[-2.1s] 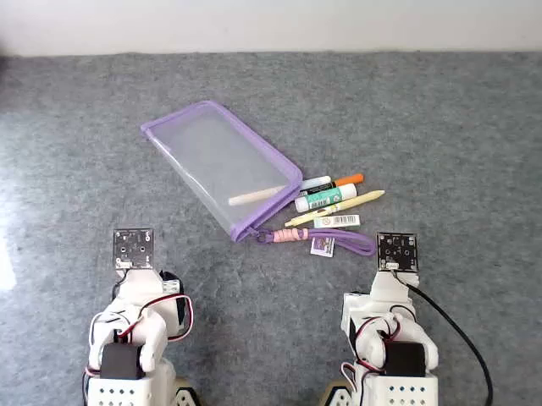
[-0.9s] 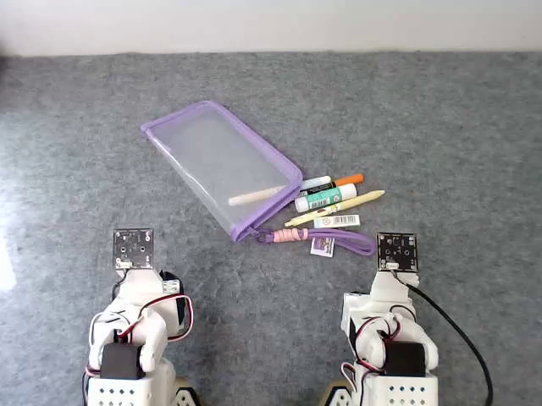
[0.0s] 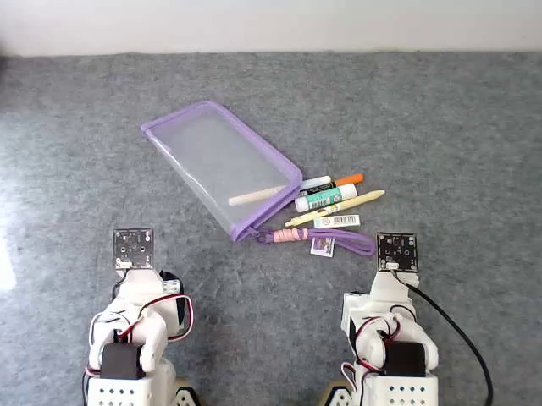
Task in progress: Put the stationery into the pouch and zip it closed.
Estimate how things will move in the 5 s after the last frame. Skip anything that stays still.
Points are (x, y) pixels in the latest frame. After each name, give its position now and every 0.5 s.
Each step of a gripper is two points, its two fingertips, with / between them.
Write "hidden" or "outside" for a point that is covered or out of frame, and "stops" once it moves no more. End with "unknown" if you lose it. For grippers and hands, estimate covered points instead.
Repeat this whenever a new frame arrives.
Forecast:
clear pouch with purple zipper: (222, 167) (222, 167) (222, 167) (222, 167) (222, 167) (222, 167) (222, 168) (224, 172) (223, 180) (222, 188) (222, 190)
left gripper: (152, 272)/(164, 271) (152, 272)/(164, 271) (152, 272)/(164, 271) (152, 272)/(164, 271) (152, 272)/(164, 271) (152, 272)/(164, 271) (152, 272)/(164, 271) (153, 272)/(165, 271) (154, 272)/(166, 271) (156, 272)/(167, 271) (163, 262)/(178, 263)
right gripper: (359, 293)/(371, 293) (359, 293)/(371, 293) (367, 266)/(379, 266) (332, 248)/(343, 239) (290, 239)/(302, 223) (279, 243)/(291, 225) (276, 241)/(286, 230) (275, 243)/(284, 232) (265, 241)/(274, 231) (254, 240)/(265, 230) (252, 240)/(263, 230)

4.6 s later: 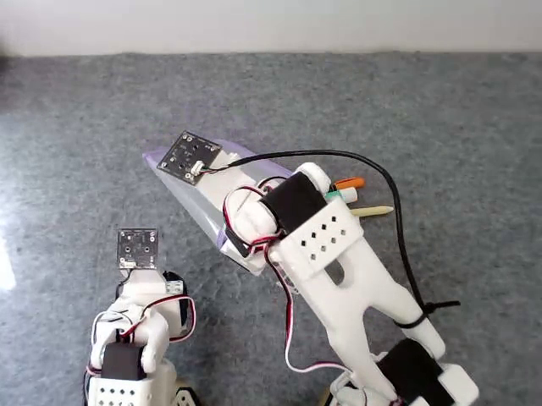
clear pouch with purple zipper: (222, 189) (222, 190) (222, 191) (222, 191) (221, 190) (220, 190) (221, 192) (224, 201) (219, 216) (218, 225) (213, 218)
left gripper: (156, 271)/(168, 271) (165, 260)/(181, 261) (175, 248)/(194, 251) (182, 239)/(204, 243) (187, 235)/(208, 239) (191, 231)/(212, 236) (184, 230)/(199, 232) (159, 235)/(166, 234) (153, 246)/(172, 247) (147, 256)/(183, 259) (157, 243)/(169, 248)
right gripper: (252, 240)/(263, 230) (252, 240)/(263, 229) (252, 239)/(263, 229) (250, 238)/(260, 228) (244, 237)/(255, 227) (239, 236)/(249, 226) (251, 225)/(261, 215) (286, 204)/(294, 195) (294, 202)/(302, 192) (302, 201)/(309, 192) (302, 202)/(309, 193)

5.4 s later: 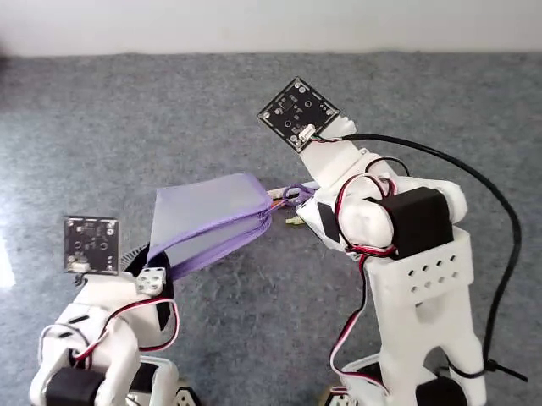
clear pouch with purple zipper: (208, 222) (207, 248) (182, 244) (180, 244) (180, 244) (180, 244) (180, 243) (179, 236) (178, 222) (178, 214) (178, 211)
eraser with barcode sleeve: hidden (337, 223) (337, 223) hidden hidden hidden hidden hidden (290, 203) (194, 195) (156, 194)
left gripper: (149, 244)/(162, 251) (141, 244)/(153, 250) (118, 246)/(130, 250) (116, 247)/(129, 250) (116, 247)/(129, 250) (116, 247)/(129, 250) (116, 246)/(129, 249) (114, 238)/(128, 238) (114, 227)/(127, 224) (119, 224)/(130, 222) (119, 223)/(130, 222)
right gripper: (310, 201)/(318, 192) (359, 203)/(374, 187) (361, 228)/(369, 208) (340, 231)/(346, 209) (326, 233)/(333, 212) (326, 237)/(334, 220) (335, 234)/(343, 220) (332, 221)/(344, 207) (278, 211)/(298, 199) (181, 200)/(204, 189) (144, 199)/(167, 186)

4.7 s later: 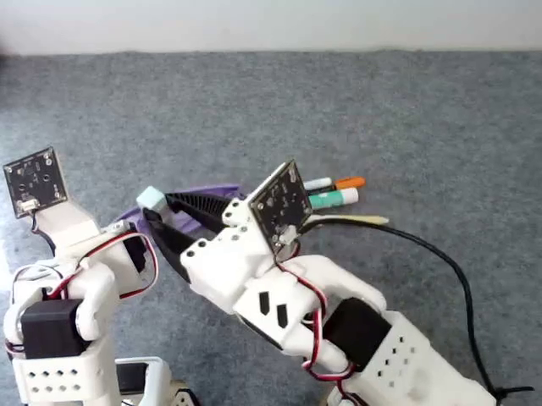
eraser with barcode sleeve: (156, 204) (156, 187) (153, 211) (152, 231) stops
yellow pen: (333, 220) (333, 220) (333, 220) (333, 220) (333, 220) (333, 220) (333, 220) hidden hidden hidden (313, 242)
right gripper: (144, 210)/(167, 197) (145, 192)/(168, 179) (215, 192)/(228, 179) (282, 199)/(288, 186) (321, 230)/(331, 213) (302, 224)/(312, 207) (299, 228)/(309, 213) (305, 241)/(314, 232) (304, 244)/(314, 235) (300, 239)/(312, 230) (293, 221)/(310, 213)

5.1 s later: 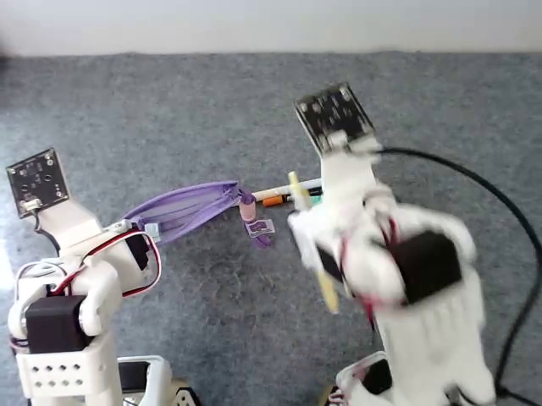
yellow pen: (313, 242) (221, 185) (181, 168) (181, 193) (181, 218) (181, 222) stops
green and white glue stick: (327, 200) hidden (327, 200) hidden hidden hidden (327, 200) (327, 204) (326, 209) (323, 224) (335, 223)
right gripper: (291, 217)/(310, 209) (208, 165)/(233, 157) (170, 148)/(194, 141) (212, 152)/(226, 140) (253, 155)/(258, 140) (289, 182)/(296, 165) (317, 209)/(328, 189) (305, 210)/(316, 190) (300, 218)/(312, 200) (306, 232)/(322, 215) (319, 222)/(337, 206)

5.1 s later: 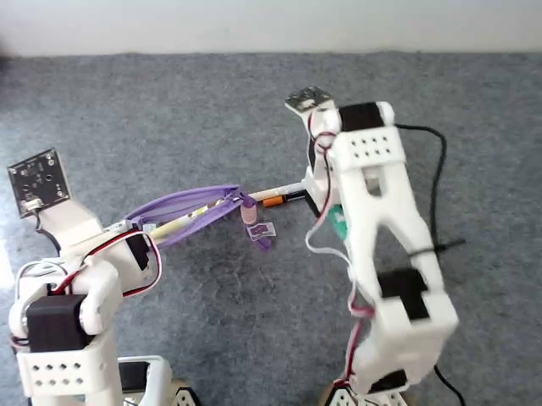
green and white glue stick: (339, 222) (313, 252) (206, 204) (175, 190) (164, 210) (160, 219) stops
orange and black marker: (313, 191) (313, 191) (313, 191) (313, 191) (313, 191) (313, 191) (313, 191) (313, 191) (313, 191) (314, 191) (326, 217)
cream and pale blue pen: (279, 191) (279, 191) (279, 191) (279, 191) hidden (279, 191) (279, 191) (279, 191) (279, 191) (278, 189) (291, 186)
right gripper: (322, 218)/(340, 203) (296, 232)/(318, 219) (185, 185)/(218, 176) (154, 177)/(185, 170) (170, 189)/(196, 179) (238, 183)/(250, 168) (297, 190)/(305, 173) (296, 201)/(307, 183) (275, 204)/(286, 183) (270, 200)/(279, 183) (285, 192)/(292, 179)

